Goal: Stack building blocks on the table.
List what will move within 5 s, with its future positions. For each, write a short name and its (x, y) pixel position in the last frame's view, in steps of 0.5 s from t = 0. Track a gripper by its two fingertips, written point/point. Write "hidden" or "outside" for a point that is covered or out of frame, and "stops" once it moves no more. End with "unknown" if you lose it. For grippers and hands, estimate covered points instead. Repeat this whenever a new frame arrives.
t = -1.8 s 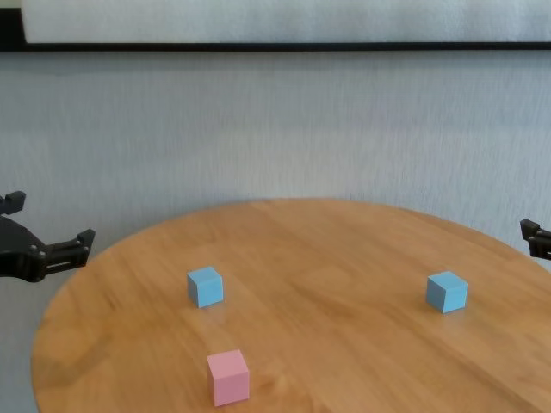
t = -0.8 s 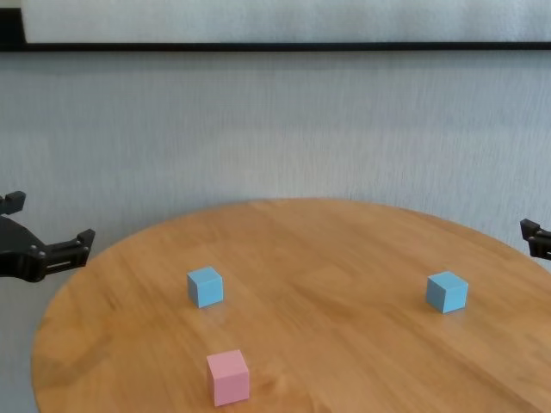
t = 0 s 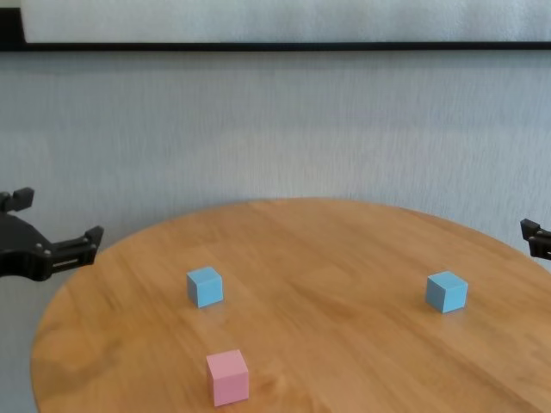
left gripper: (31, 195)/(100, 233) (57, 167)/(127, 211) (141, 198)/(200, 251) (160, 239)/(211, 294) (175, 264)/(222, 321) (190, 289)/(233, 348) (206, 311)/(245, 372) (219, 326)/(256, 387) (228, 328)/(266, 388) (229, 329)/(267, 387) (224, 335)/(261, 392)

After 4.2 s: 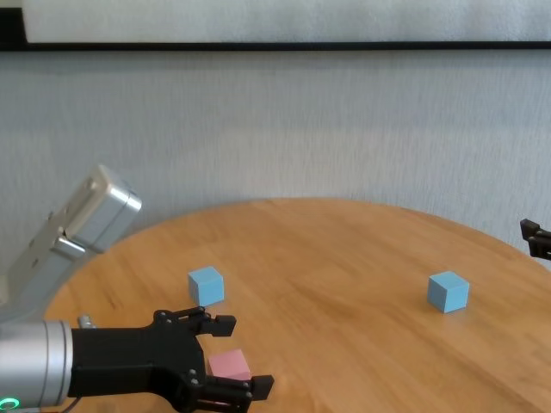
pink cube: (228, 378) (228, 378) (228, 378) (228, 377) (228, 376) (229, 351) (250, 309) (271, 267) (283, 296) (301, 299) (314, 311)
left gripper: (232, 325)/(270, 385) (227, 331)/(264, 389) (222, 337)/(258, 394) (222, 342)/(255, 392) (227, 348)/(249, 384) (226, 332)/(248, 360) (247, 292)/(269, 316) (268, 252)/(290, 273) (279, 281)/(302, 301) (297, 282)/(320, 304) (310, 294)/(332, 316)

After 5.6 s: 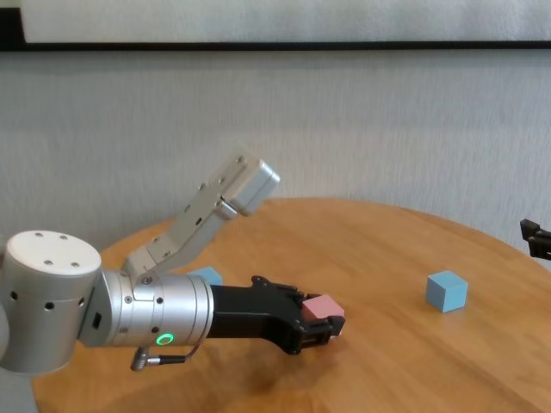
pink cube: (323, 319) (319, 330) stops
left gripper: (319, 301)/(342, 324) (316, 293)/(343, 320) (266, 261)/(303, 298) (216, 229)/(263, 276) (168, 230)/(216, 279) (130, 231)/(180, 280) (135, 231)/(184, 280) stops
right gripper: (524, 227)/(549, 206) (524, 227)/(549, 206) (524, 227)/(549, 206) (524, 227)/(549, 206) (522, 228)/(549, 207) (514, 233)/(549, 212) (480, 255)/(539, 231) (451, 274)/(518, 252) (430, 275)/(495, 255) (419, 273)/(483, 254) (418, 274)/(481, 257)

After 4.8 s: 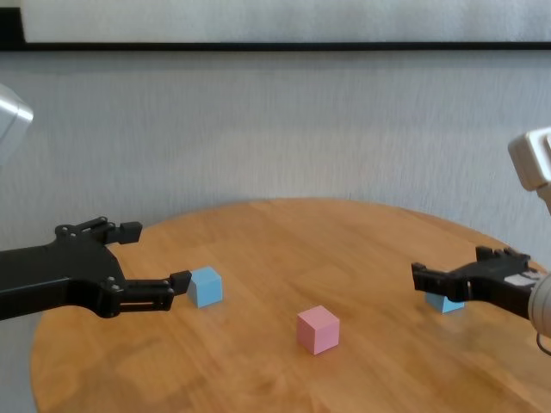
light blue cube: (448, 292) (448, 292) (448, 292) (448, 292) (448, 292) (448, 292) (447, 291) (440, 286) (425, 274) (411, 261) (387, 265)
right gripper: (416, 271)/(480, 254) (420, 278)/(483, 262) (416, 282)/(478, 264) (412, 285)/(473, 267) (407, 287)/(469, 269) (406, 288)/(465, 271) (414, 285)/(462, 271) (417, 277)/(452, 266) (402, 263)/(436, 253) (388, 250)/(419, 239) (363, 253)/(394, 242)

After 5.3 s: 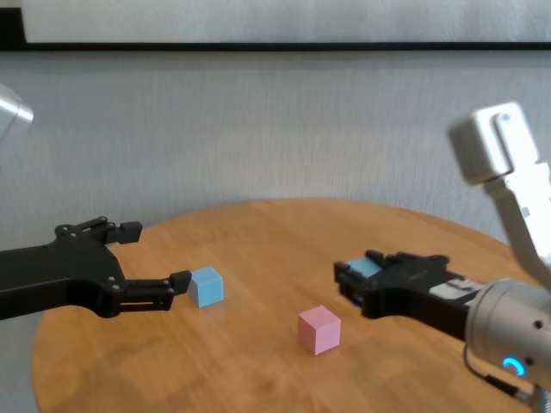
light blue cube: (363, 282) (336, 285) (329, 283) (328, 289) (323, 297) (321, 303) stops
right gripper: (338, 271)/(369, 258) (311, 274)/(341, 260) (304, 274)/(333, 258) (303, 280)/(332, 263) (299, 290)/(328, 273) (297, 295)/(326, 279) (296, 295)/(325, 279) (292, 293)/(328, 275) (289, 278)/(347, 252) (334, 222)/(400, 201) (429, 175)/(498, 163)

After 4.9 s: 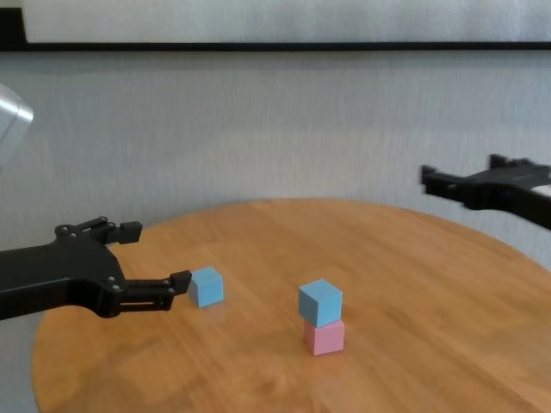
left gripper: (139, 231)/(188, 281) (134, 233)/(183, 283) (127, 235)/(175, 284) (110, 239)/(156, 282) (114, 248)/(155, 287) (124, 237)/(164, 274) (113, 221)/(155, 251) (118, 232)/(161, 256) (132, 235)/(174, 259) (159, 238)/(198, 264) (167, 246)/(206, 274)
right gripper: (424, 174)/(493, 162) (448, 179)/(517, 167) (466, 183)/(535, 170) (463, 183)/(532, 170) stops

